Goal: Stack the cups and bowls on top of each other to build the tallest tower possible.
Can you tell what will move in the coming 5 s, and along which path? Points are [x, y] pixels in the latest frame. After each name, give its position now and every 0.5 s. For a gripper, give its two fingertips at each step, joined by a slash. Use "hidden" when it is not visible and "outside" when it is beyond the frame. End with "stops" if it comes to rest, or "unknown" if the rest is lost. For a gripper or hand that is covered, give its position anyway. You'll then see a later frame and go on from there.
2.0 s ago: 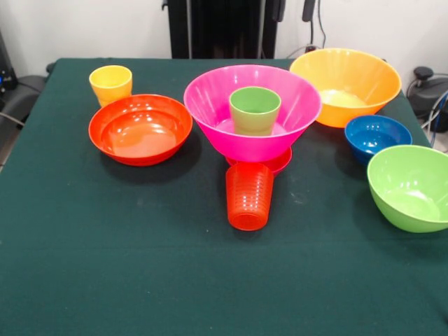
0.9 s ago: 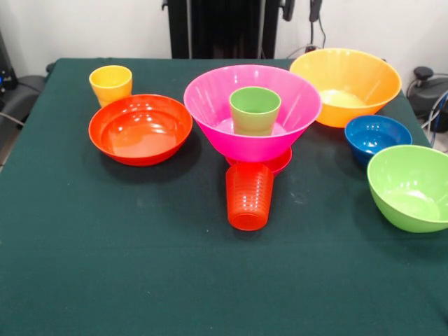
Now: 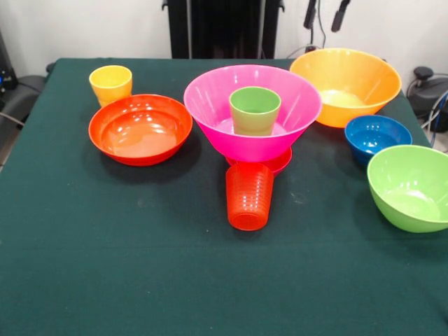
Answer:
red robot gripper: [307, 27]/[335, 31] [310, 43]/[338, 46] [323, 45]/[350, 48] [323, 54]/[351, 58] [325, 65]/[355, 68] [342, 65]/[372, 68] [351, 74]/[381, 76] [338, 89]/[368, 92] [325, 98]/[353, 100] [334, 92]/[361, 95] [340, 92]/[367, 95]

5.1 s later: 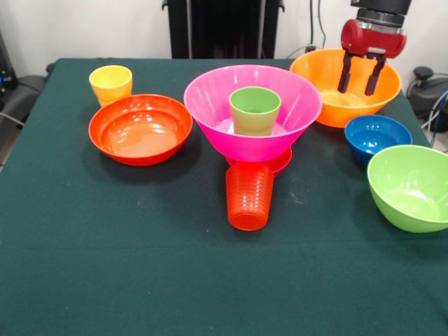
red robot gripper: [342, 92]/[368, 94] [346, 96]/[374, 98] [338, 102]/[365, 105] [337, 106]/[363, 108] [343, 106]/[370, 108] [344, 105]/[370, 108] [341, 104]/[370, 107] [339, 99]/[370, 103] [343, 89]/[375, 94] [351, 78]/[384, 82] [350, 66]/[384, 69]

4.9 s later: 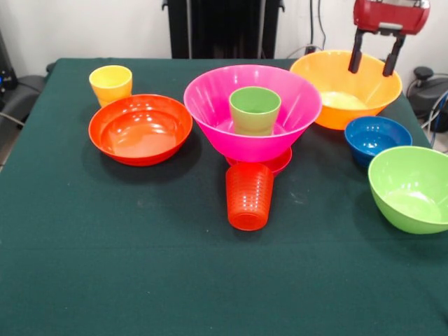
red robot gripper: [353, 72]/[386, 76] [343, 50]/[379, 54] [318, 10]/[353, 5] [233, 1]/[267, 3] [195, 8]/[229, 9] [186, 13]/[219, 13] [207, 22]/[237, 19] [224, 29]/[252, 25] [218, 26]/[247, 25] [221, 23]/[250, 23] [255, 14]/[286, 13]

